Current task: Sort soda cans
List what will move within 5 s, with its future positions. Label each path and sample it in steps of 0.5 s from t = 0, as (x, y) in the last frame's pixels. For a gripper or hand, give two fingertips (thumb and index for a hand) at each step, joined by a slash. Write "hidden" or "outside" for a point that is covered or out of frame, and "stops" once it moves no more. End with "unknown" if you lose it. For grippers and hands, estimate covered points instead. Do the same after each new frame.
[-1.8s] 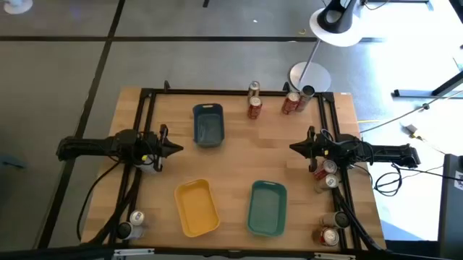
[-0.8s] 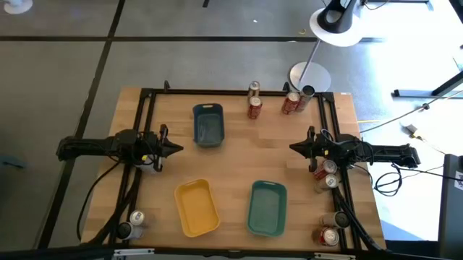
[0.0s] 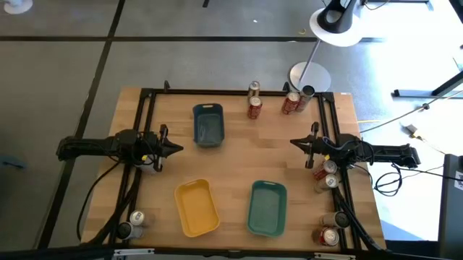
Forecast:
robot's left gripper: (183, 149)/(183, 149) (179, 139)/(179, 139) (177, 128)/(177, 128) (175, 119)/(175, 119) stops
robot's right gripper: (290, 142)/(290, 141) (291, 136)/(291, 136) (301, 118)/(301, 118) (296, 109)/(297, 109) (282, 82)/(283, 81) (260, 95)/(264, 90) (257, 95)/(265, 85) (251, 96)/(261, 85) (250, 96)/(260, 86) (249, 102)/(260, 95) (251, 104)/(262, 96)

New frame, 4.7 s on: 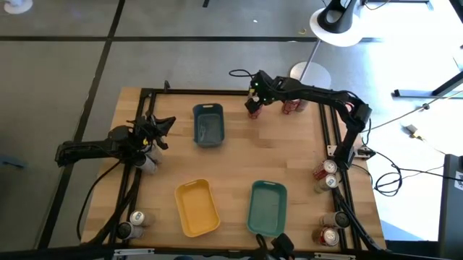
red soda can: (254, 108) (255, 108) (255, 108) (243, 105) (228, 103) (211, 100) (203, 102) (205, 110) (207, 112) (208, 117) (210, 125)
robot's right gripper: (252, 104)/(263, 96) (250, 105)/(261, 97) (251, 107)/(261, 100) (251, 107)/(260, 100) (232, 102)/(240, 93) (210, 100)/(216, 89) (199, 101)/(205, 91) (202, 113)/(208, 103) stops

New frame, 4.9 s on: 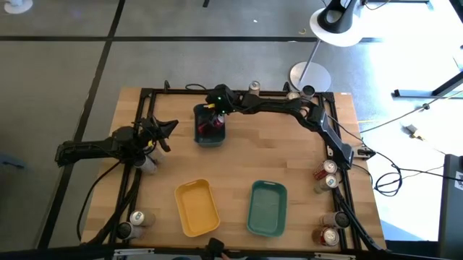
robot's left gripper: (178, 122)/(178, 122) (178, 122)/(178, 122) (178, 122)/(178, 122) (177, 120)/(177, 120) (172, 107)/(177, 115) (186, 90)/(195, 99) (201, 93)/(208, 103) (206, 96)/(213, 106) (210, 101)/(216, 110) (206, 112)/(212, 121) (207, 114)/(212, 123)
robot's right gripper: (202, 116)/(209, 105) (213, 113)/(218, 99) (215, 115)/(219, 102) (217, 117)/(220, 104) (221, 113)/(224, 99) (220, 112)/(224, 98) (224, 112)/(227, 97) (236, 105)/(239, 90) (242, 107)/(244, 93) stops

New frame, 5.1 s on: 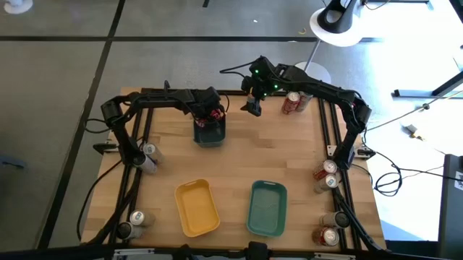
red soda can: (210, 116) (210, 116) (210, 116) (211, 117) (211, 118) (211, 117) (211, 111) (211, 105) (208, 99) stops
robot's left gripper: (207, 114)/(212, 123) (208, 114)/(213, 122) (207, 114)/(213, 122) (209, 112)/(215, 120) (207, 109)/(215, 122) (204, 115)/(214, 126) (206, 120)/(213, 129) (205, 105)/(212, 115) (209, 97)/(215, 108) stops
robot's right gripper: (241, 109)/(244, 95) (241, 109)/(244, 95) (241, 109)/(244, 95) (241, 109)/(244, 95) (241, 109)/(244, 95) (241, 109)/(244, 96) (241, 109)/(243, 96) (241, 109)/(243, 95) (227, 111)/(226, 100) (217, 120)/(219, 108) (226, 109)/(228, 98)

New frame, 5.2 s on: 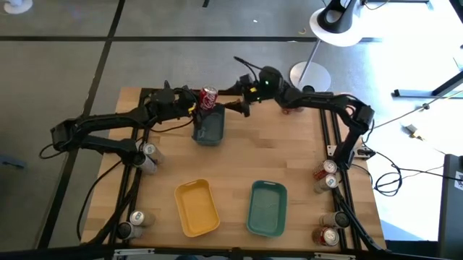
red soda can: (207, 99) (206, 97) (210, 102) (213, 103) (213, 103) (212, 103) (211, 103) (212, 102) (212, 103) (213, 105) (212, 107)
robot's left gripper: (210, 97)/(215, 109) (211, 97)/(216, 108) (215, 102)/(218, 115) (218, 105)/(221, 117) (217, 104)/(221, 116) (213, 102)/(217, 114) (211, 99)/(215, 111) (212, 101)/(216, 114) (207, 102)/(213, 116) (191, 106)/(197, 121) (191, 106)/(197, 121)
robot's right gripper: (222, 104)/(221, 93) (212, 102)/(214, 91) (210, 104)/(212, 91) (206, 104)/(207, 91) (207, 101)/(207, 90) (208, 101)/(208, 91) (208, 99)/(209, 88) (207, 101)/(208, 90) (207, 102)/(209, 91) (206, 103)/(210, 93) (203, 104)/(208, 94)

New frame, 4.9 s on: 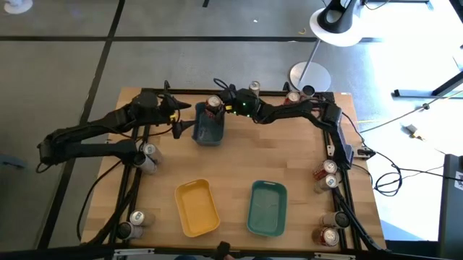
human hand: outside (213, 259)/(218, 250) (214, 259)/(220, 249) (216, 259)/(223, 251) outside (320, 255)/(331, 240) (321, 252)/(331, 237) (322, 248)/(330, 233) (323, 244)/(329, 229) (319, 244)/(326, 229) (319, 244)/(326, 230)
robot's right gripper: (204, 105)/(210, 94) (198, 107)/(204, 97) (198, 109)/(204, 99) (197, 108)/(203, 94) (231, 103)/(238, 87) (279, 101)/(285, 85) (290, 97)/(292, 81) (292, 101)/(294, 86) (291, 106)/(293, 91) (292, 109)/(294, 94) (291, 108)/(294, 95)

